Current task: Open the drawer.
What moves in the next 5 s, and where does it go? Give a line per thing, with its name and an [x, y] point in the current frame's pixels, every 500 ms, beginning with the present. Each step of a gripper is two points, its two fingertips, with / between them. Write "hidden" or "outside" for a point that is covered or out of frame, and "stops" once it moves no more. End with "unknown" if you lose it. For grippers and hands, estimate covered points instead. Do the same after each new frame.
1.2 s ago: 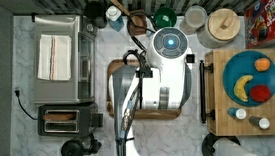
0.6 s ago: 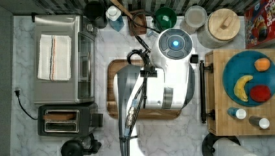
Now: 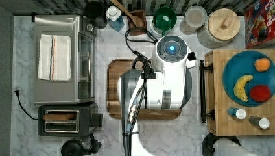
wooden drawer with black handle: [234, 92] [234, 92] [234, 92] [234, 92] [234, 92] [234, 92] [234, 92] [234, 92] [234, 92] [231, 92] [220, 92]
gripper: [171, 79]/[152, 69] [180, 77]/[159, 73] [193, 69]/[172, 70] [214, 71]/[192, 71] [221, 77]/[199, 76] [215, 80]/[195, 78] [207, 86]/[190, 84] [207, 88]/[189, 85] [207, 86]/[190, 82] [205, 86]/[188, 81] [187, 84]/[171, 78]

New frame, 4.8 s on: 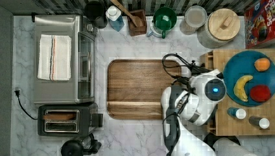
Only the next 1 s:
wooden drawer with black handle: [229, 92] [208, 92] [199, 92]
gripper: [197, 85]/[181, 79] [170, 83]/[154, 78] [163, 83]/[147, 77]

